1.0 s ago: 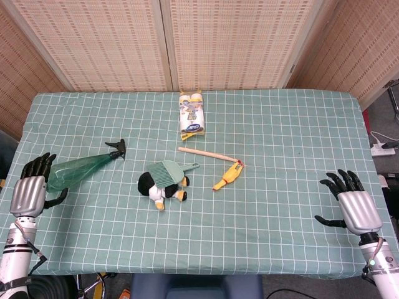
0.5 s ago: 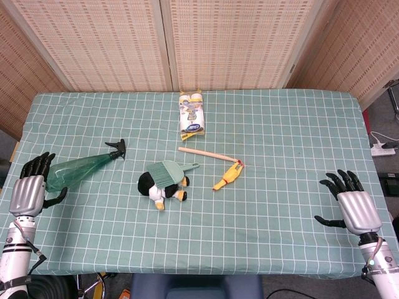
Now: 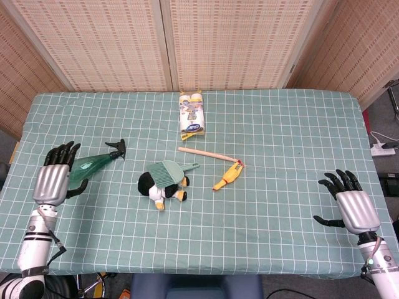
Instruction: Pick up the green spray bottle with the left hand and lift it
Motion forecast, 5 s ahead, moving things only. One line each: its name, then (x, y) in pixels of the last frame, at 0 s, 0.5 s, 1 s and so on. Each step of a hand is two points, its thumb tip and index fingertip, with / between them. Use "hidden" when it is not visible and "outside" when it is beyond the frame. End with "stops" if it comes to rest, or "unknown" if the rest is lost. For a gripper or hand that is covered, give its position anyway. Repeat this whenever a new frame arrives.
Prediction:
green spray bottle: (80, 169) (80, 169) (80, 169) (80, 169) (80, 169) (80, 170) (85, 162) (98, 140) (108, 119) (109, 114) (111, 120)
left robot hand: (87, 179)/(80, 144) (118, 168)/(114, 136) (114, 165)/(106, 137) (111, 167)/(103, 140) (107, 168)/(101, 142) (103, 167)/(99, 147) (106, 158)/(101, 141) (115, 139)/(106, 123) (116, 116)/(104, 102) (111, 110)/(100, 96) (111, 113)/(100, 102)

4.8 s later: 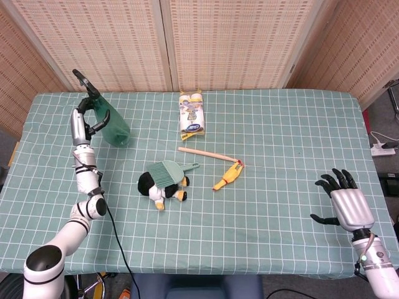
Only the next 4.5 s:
green spray bottle: (109, 116) (115, 124) (116, 128) (117, 129) (120, 131) (123, 133) (125, 131) stops
left robot hand: (108, 110)/(98, 98) (114, 118)/(104, 107) (117, 123)/(100, 102) (120, 129)/(99, 96) (126, 138)/(108, 101) (132, 144)/(118, 106) (134, 145)/(121, 108) (132, 143)/(119, 106) (125, 140)/(112, 103) (80, 144)/(67, 113)
right robot hand: (310, 216)/(315, 183) (311, 213)/(316, 183) (309, 211)/(314, 183) (307, 210)/(312, 183) (305, 209)/(310, 183) (305, 209)/(308, 183) (304, 209)/(308, 183) stops

